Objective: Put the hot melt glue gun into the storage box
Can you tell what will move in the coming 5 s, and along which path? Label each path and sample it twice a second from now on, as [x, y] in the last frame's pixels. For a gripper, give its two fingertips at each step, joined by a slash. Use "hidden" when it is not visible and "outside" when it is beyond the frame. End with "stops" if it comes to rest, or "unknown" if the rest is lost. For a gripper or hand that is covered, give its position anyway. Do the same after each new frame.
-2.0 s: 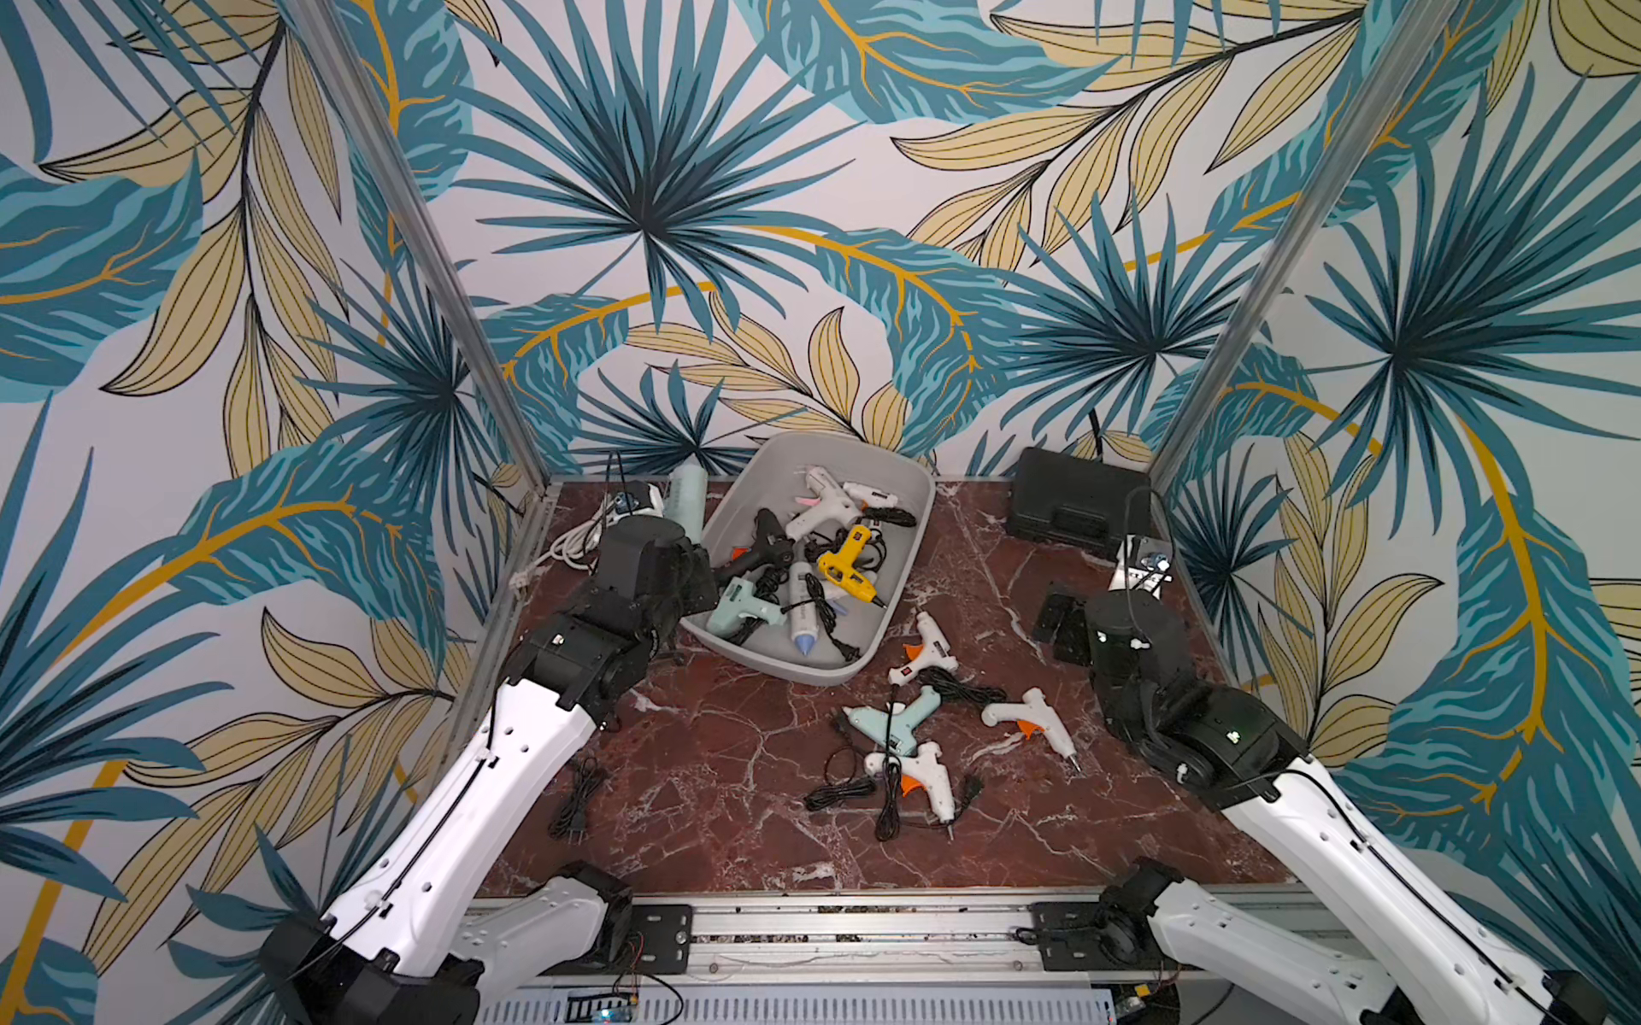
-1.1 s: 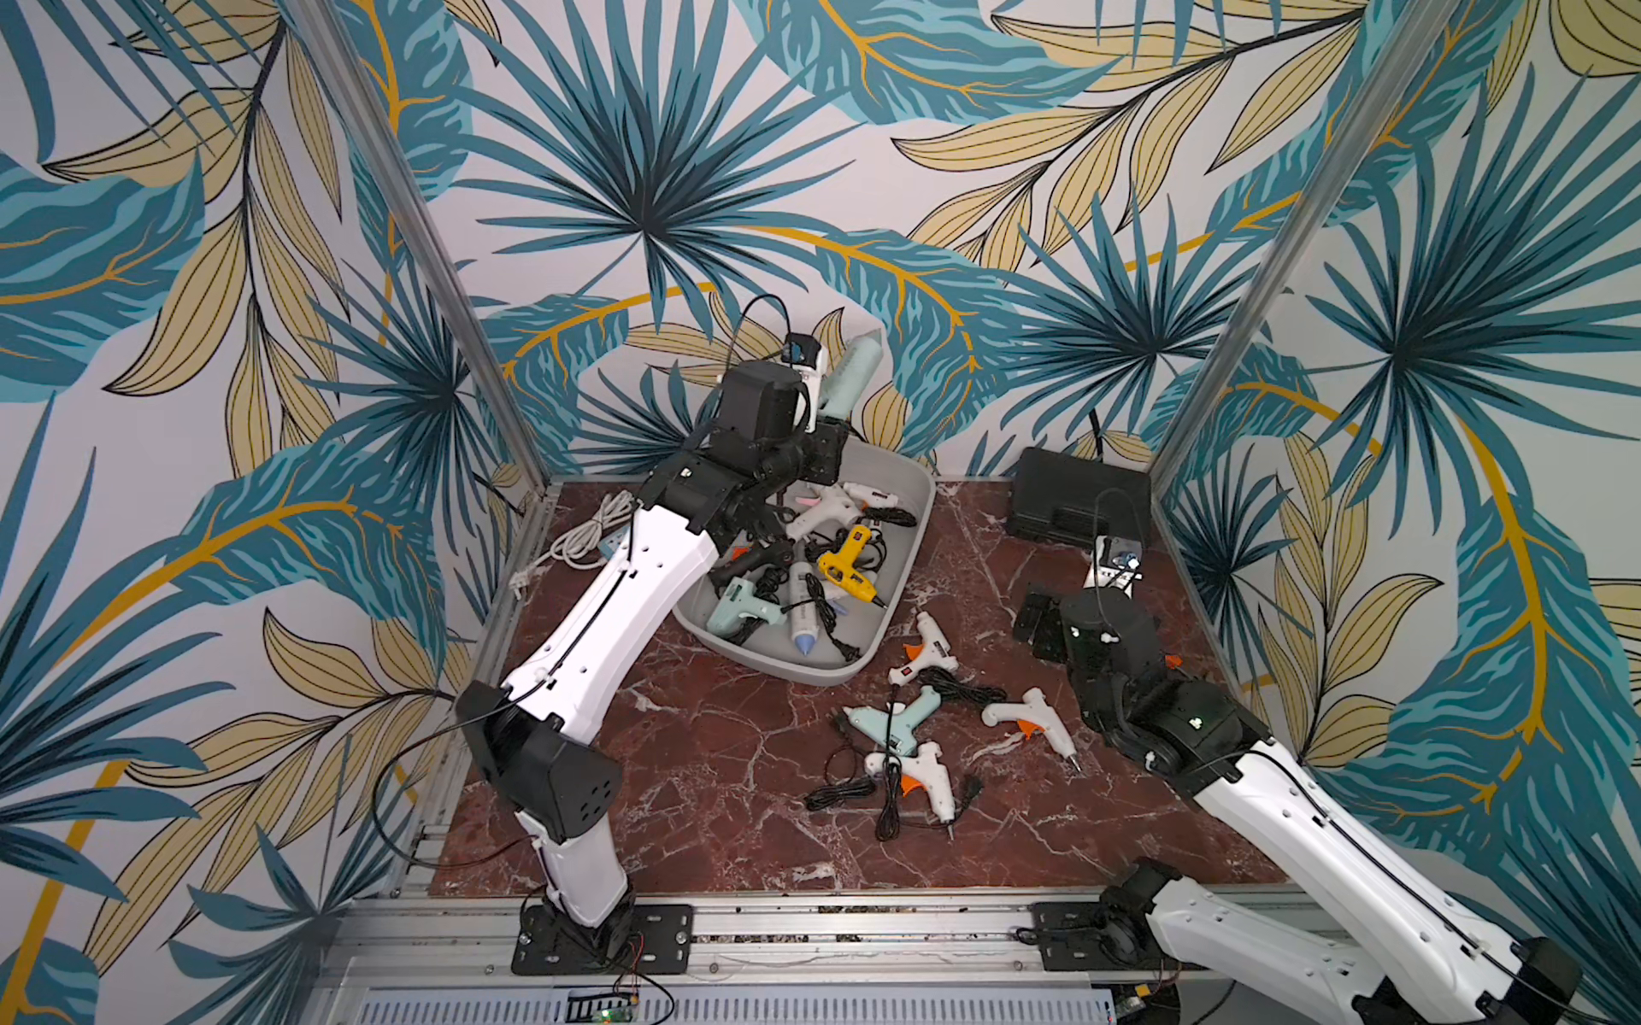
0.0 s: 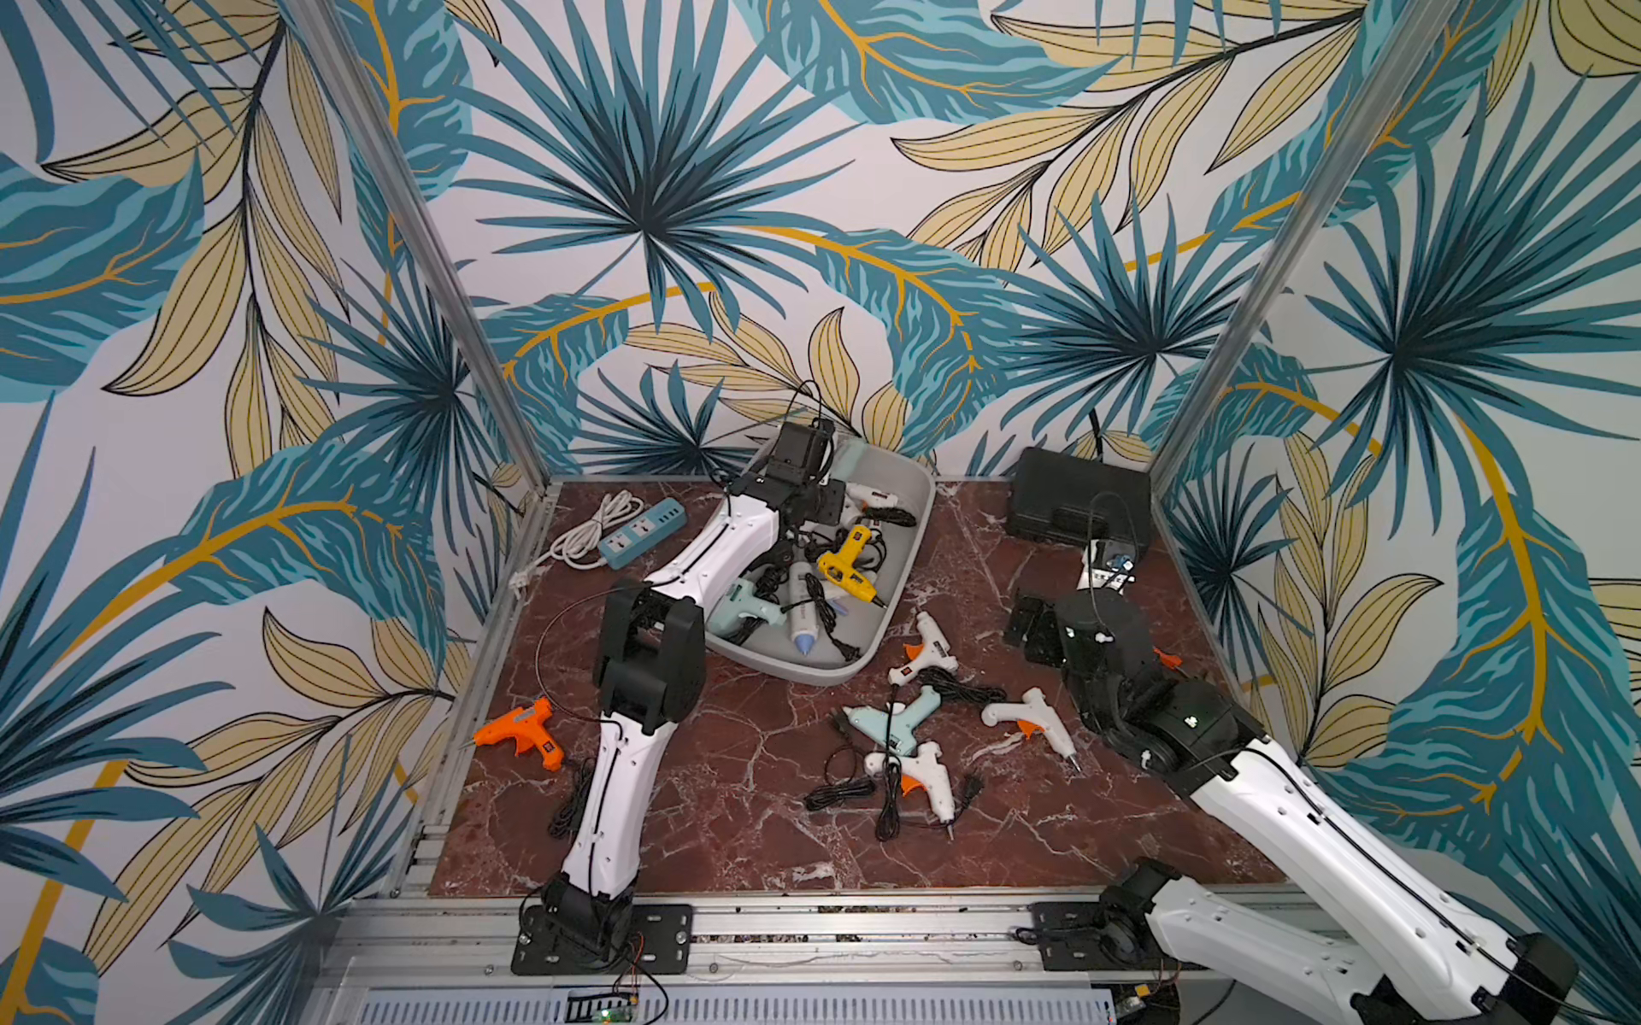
large mint green glue gun: [838, 479] [849, 500] stops
robot's left gripper: [816, 493]/[840, 498] [828, 520]/[851, 524] [823, 531]/[855, 538] [823, 485]/[868, 495] [724, 477]/[745, 477] [734, 481]/[767, 481] [759, 489]/[797, 489] [766, 507]/[806, 507] [751, 497]/[812, 494] [765, 539]/[825, 542] [766, 531]/[826, 533]
robot's right gripper: [1020, 591]/[1097, 608] [1015, 594]/[1091, 611] [1015, 597]/[1091, 612] [1013, 597]/[1090, 612] [1010, 600]/[1087, 614] [1010, 601]/[1088, 615] [1012, 604]/[1089, 618] [1015, 607]/[1091, 626] [1052, 661]/[1118, 695] [1048, 721]/[1103, 748] [1045, 741]/[1092, 764]

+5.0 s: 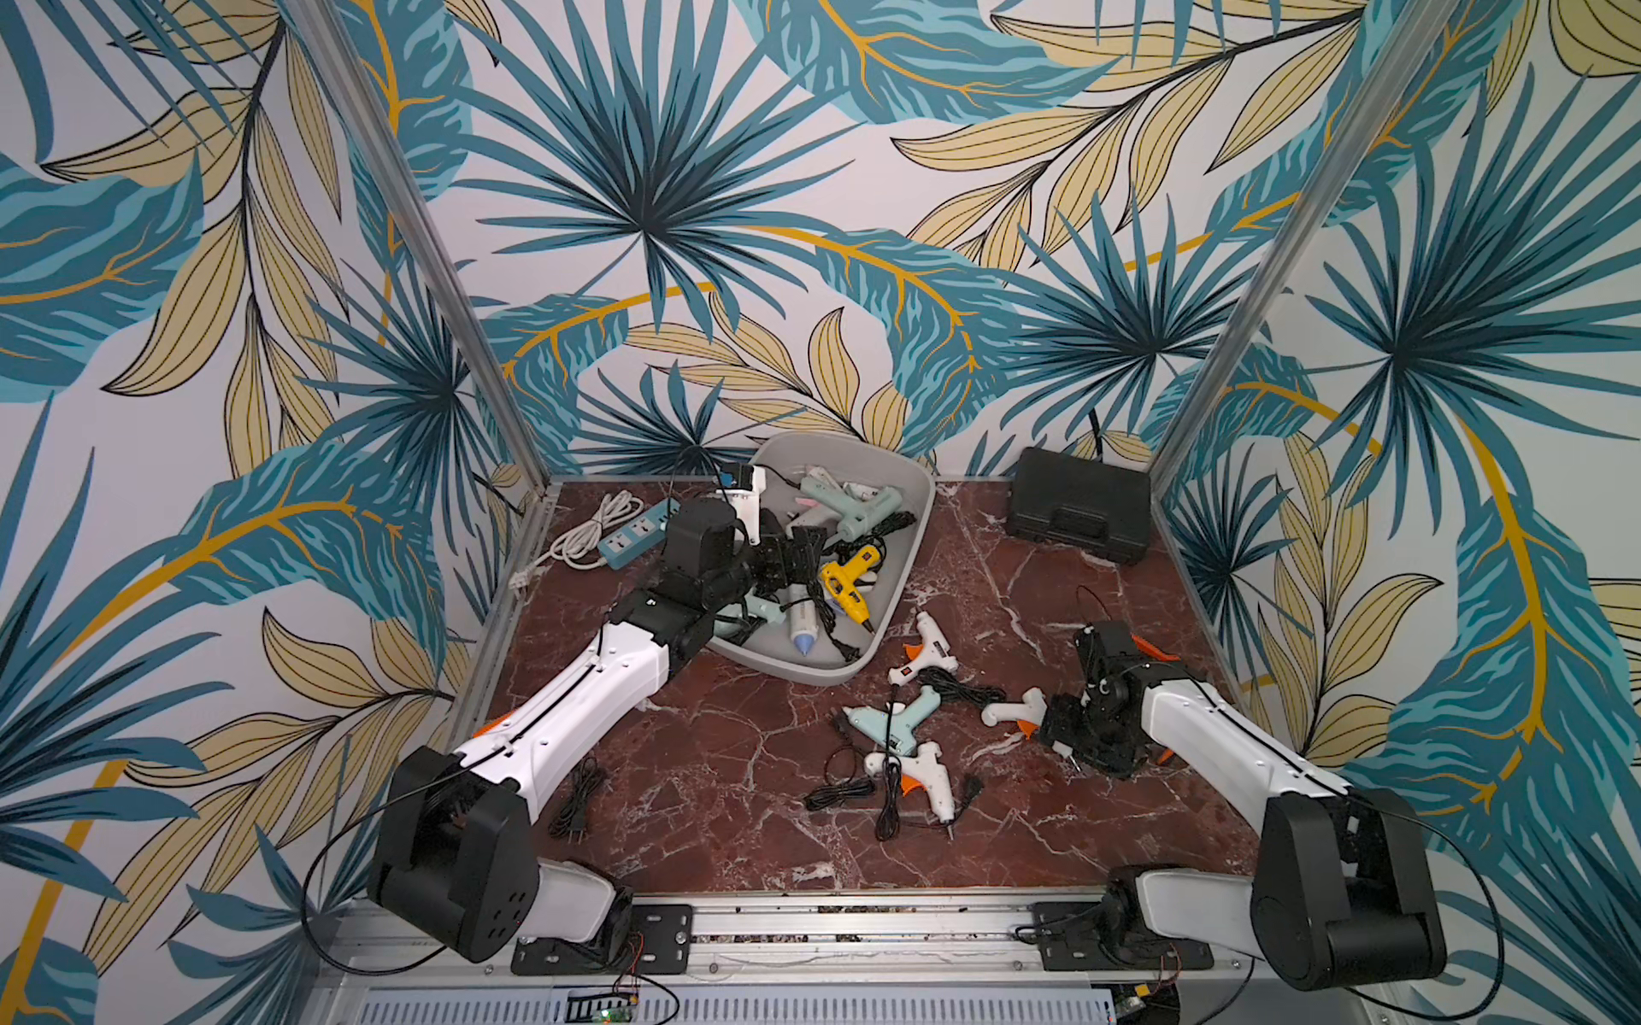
white glue gun with orange trigger: [1031, 720] [1018, 688] [1009, 671] [1008, 674] [1008, 674] [1005, 641] [1002, 589] [966, 579] [945, 577] [932, 569] [882, 512]
robot's left gripper: [766, 531]/[826, 533] [770, 533]/[828, 535] [770, 534]/[828, 535] [772, 535]/[830, 536] [771, 535]/[829, 535] [765, 533]/[824, 533] [783, 520]/[841, 529] [862, 554]/[907, 578] [901, 582]/[935, 603] [918, 595]/[928, 601] [861, 540]/[875, 549]
robot's right gripper: [1045, 741]/[1092, 764] [1031, 706]/[1063, 719] [1022, 698]/[1051, 712] [1012, 689]/[1048, 697] [1022, 702]/[1045, 703] [1029, 673]/[1049, 671] [1022, 615]/[1043, 606] [988, 592]/[1007, 577] [967, 591]/[985, 574] [967, 590]/[984, 574] [963, 580]/[1033, 542]

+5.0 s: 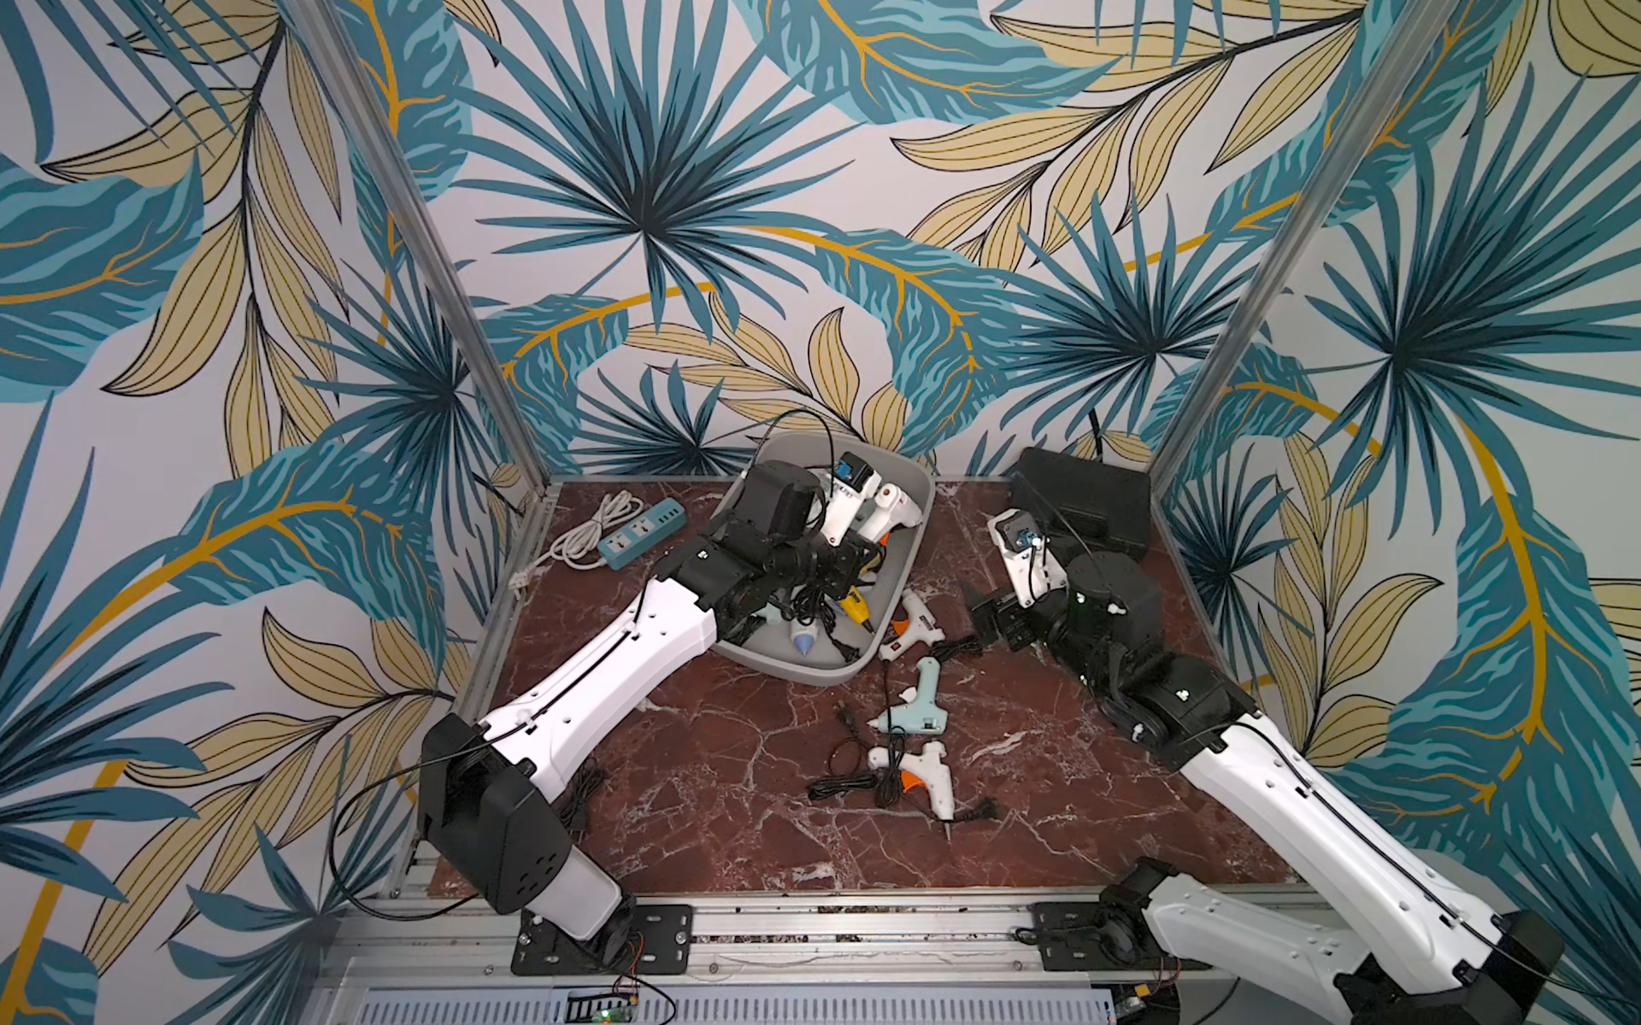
white glue gun with orange trigger: [882, 512] [826, 487] hidden hidden hidden hidden [800, 523] stops
robot's left gripper: [861, 540]/[875, 549] [791, 503]/[804, 513] [782, 510]/[791, 521] [782, 521]/[789, 533] [793, 526]/[804, 548] [791, 501]/[814, 536] [759, 485]/[820, 517] [740, 565]/[807, 572] [733, 581]/[799, 580] stops
robot's right gripper: [963, 580]/[1033, 542] [994, 565]/[1072, 562] [1006, 569]/[1084, 575] [1014, 569]/[1093, 579] [1016, 571]/[1095, 581] [1018, 572]/[1096, 584] [988, 582]/[1061, 591] [940, 627]/[995, 636] [936, 610]/[974, 612] [908, 607]/[938, 606] [913, 608]/[942, 607]

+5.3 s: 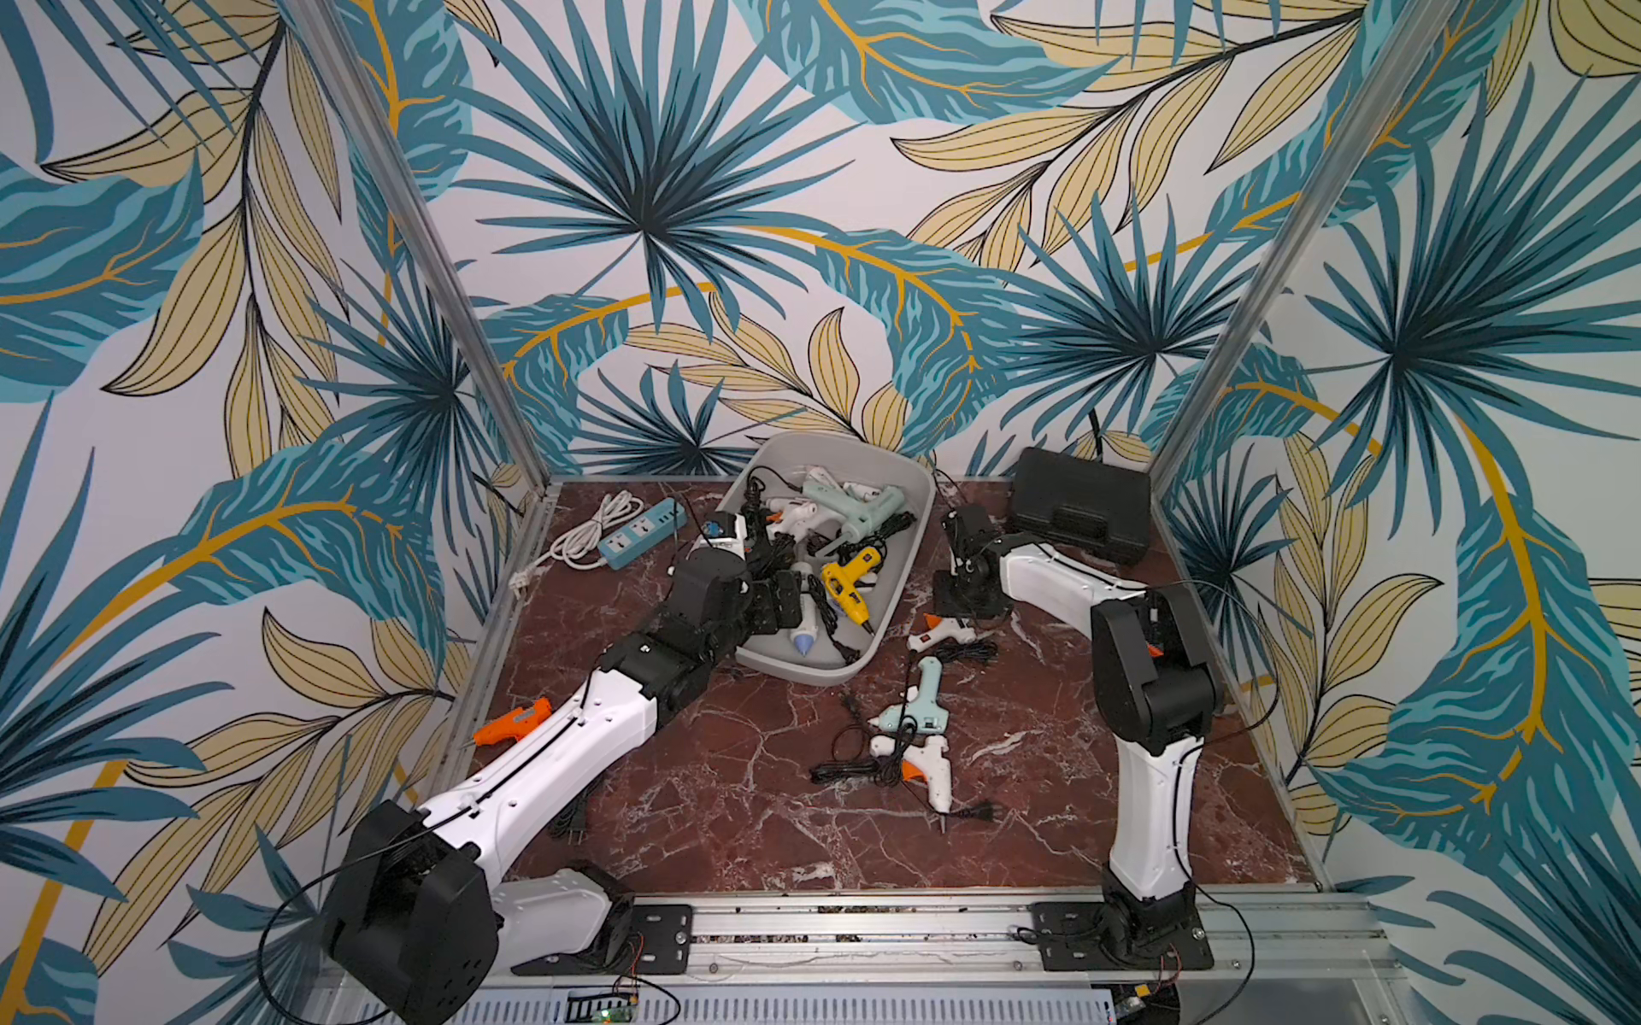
small white glue gun with orange trigger: [944, 628] [944, 622] [952, 606] [965, 585] [974, 546] [959, 470] [902, 448] [854, 512] [856, 574] stops
robot's left gripper: [732, 580]/[798, 577] [732, 580]/[798, 577] [730, 582]/[795, 577] [726, 585]/[791, 579] [720, 582]/[786, 575] [709, 582]/[775, 571] [697, 585]/[763, 569] [694, 589]/[760, 573] [693, 589]/[759, 573] [693, 599]/[759, 583] [697, 601]/[762, 586]
robot's right gripper: [941, 606]/[965, 607] [945, 597]/[964, 598] [945, 604]/[964, 604] [965, 578]/[986, 578] [983, 523]/[1007, 523] [992, 401]/[1017, 403] [909, 400]/[931, 401] [845, 476]/[865, 471] [853, 539]/[871, 529] [844, 553]/[861, 543] [833, 540]/[864, 524]

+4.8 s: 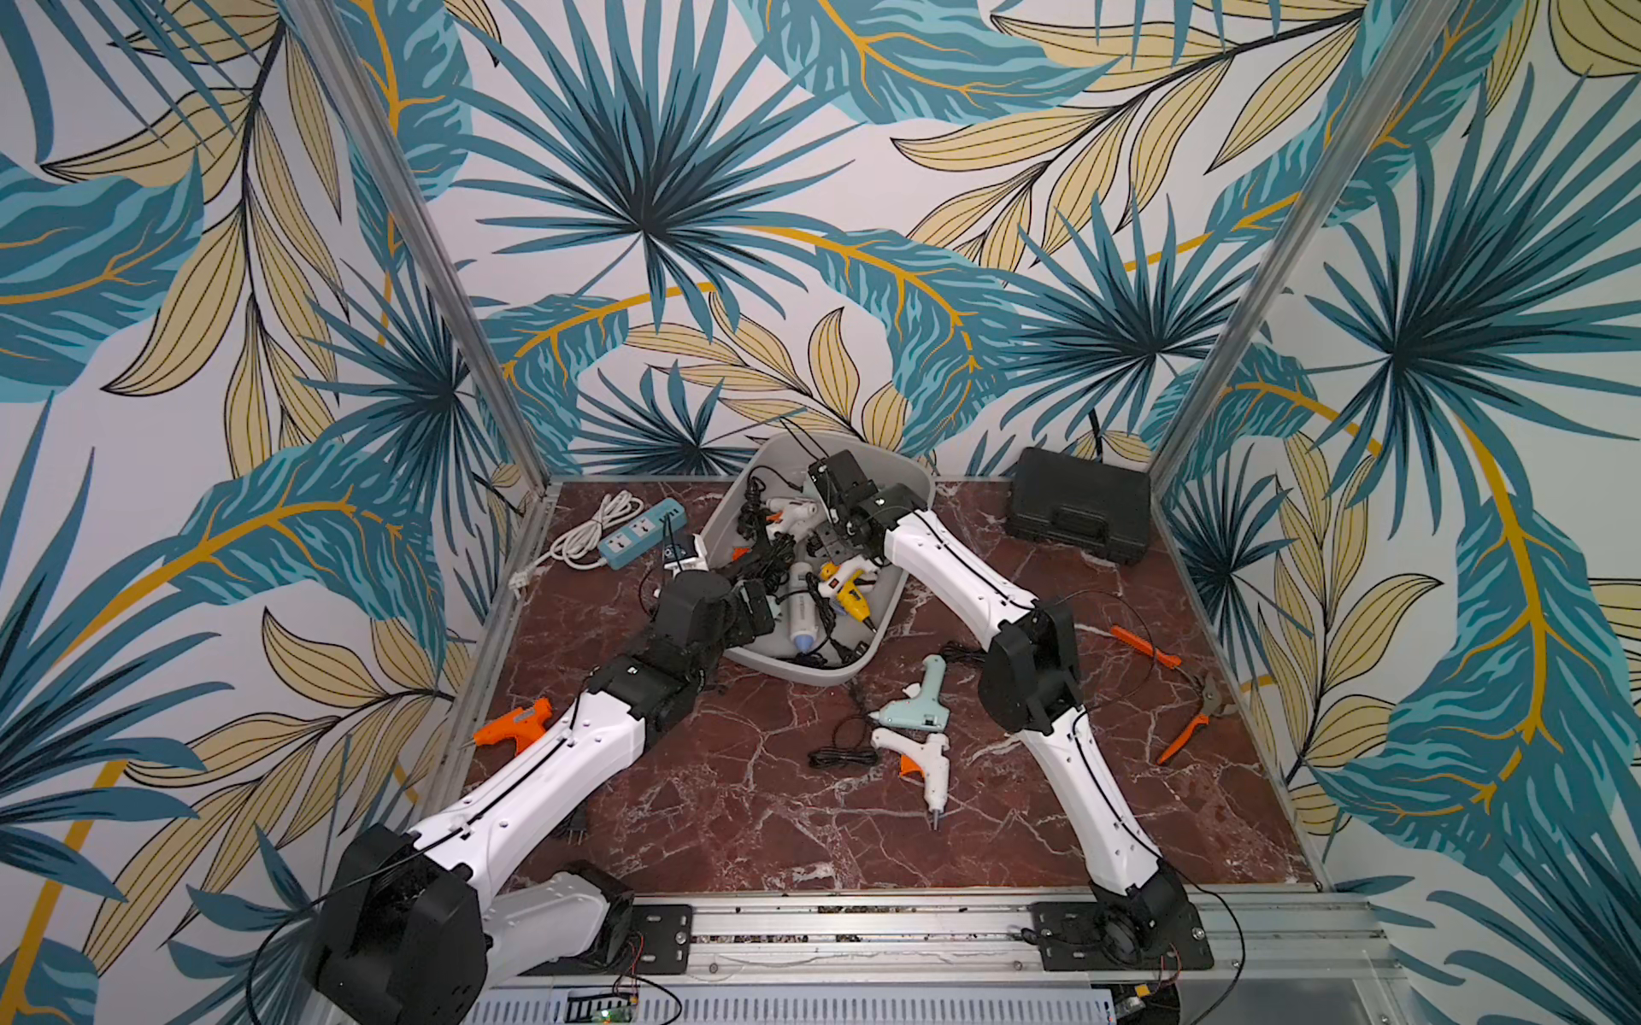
white glue gun with orange trigger: [918, 761] [918, 761] [918, 761] [918, 761] [918, 761] hidden hidden [923, 719] [901, 668] [871, 614] [862, 605]
robot's left gripper: [695, 601]/[760, 585] [703, 602]/[767, 587] [706, 602]/[771, 589] [706, 594]/[770, 579] [709, 594]/[772, 579] [709, 594]/[772, 579] [709, 594]/[772, 579] [723, 575]/[789, 571] [811, 576]/[855, 604] [846, 619]/[866, 640] [851, 636]/[858, 643]
robot's right gripper: [840, 537]/[859, 527] [832, 526]/[866, 510] [895, 560]/[942, 558] [924, 727]/[973, 726] [915, 790]/[956, 786] [917, 789]/[951, 787] [930, 786]/[953, 785] [950, 740]/[973, 733] [933, 671]/[953, 657] [892, 628]/[910, 610] [889, 622]/[907, 603]

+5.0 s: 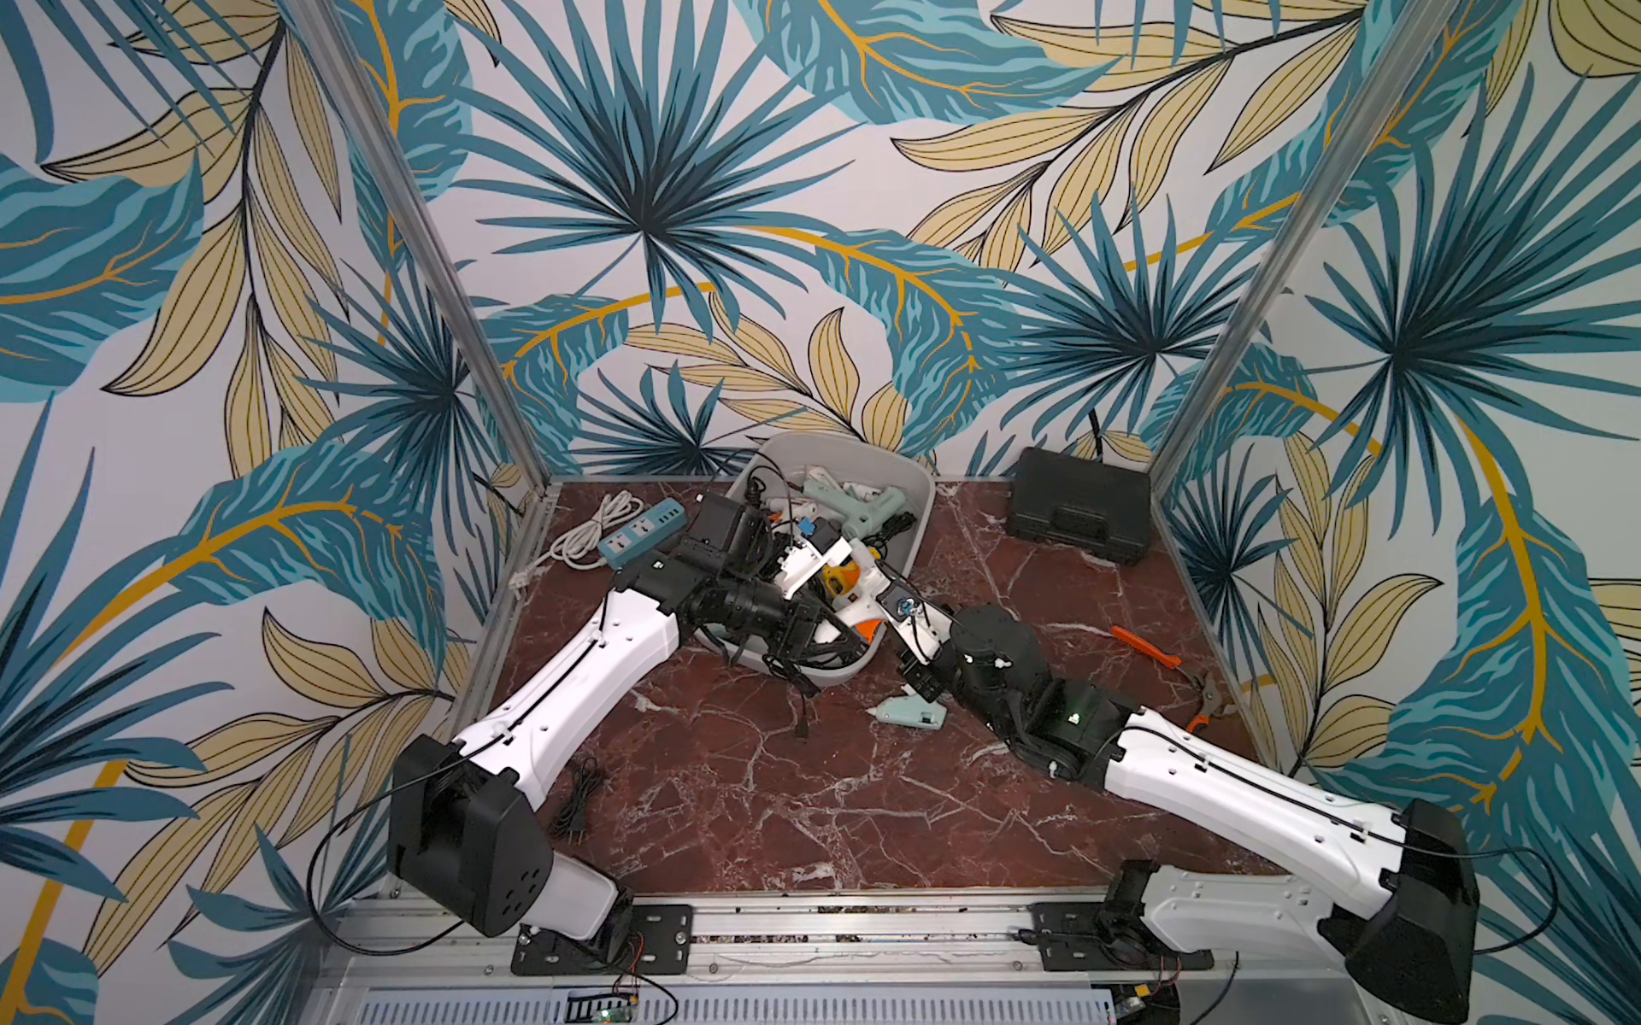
white glue gun with orange trigger: [862, 605] [847, 511] hidden hidden hidden hidden hidden hidden [797, 518] stops
robot's left gripper: [851, 636]/[858, 643] [836, 563]/[847, 572] [761, 441]/[778, 449] [741, 469]/[756, 477] [749, 518]/[761, 527] [774, 523]/[786, 535] [782, 542]/[820, 566] [755, 533]/[821, 545] [678, 587]/[743, 569] [656, 598]/[718, 572] [660, 600]/[721, 574]
robot's right gripper: [889, 622]/[907, 603] [886, 602]/[948, 558] [915, 578]/[992, 550] [924, 577]/[1003, 557] [926, 582]/[1004, 564] [947, 576]/[1027, 566] [1018, 575]/[1096, 591] [994, 621]/[1046, 637] [940, 667]/[985, 681] [921, 674]/[965, 686] [921, 673]/[946, 679]

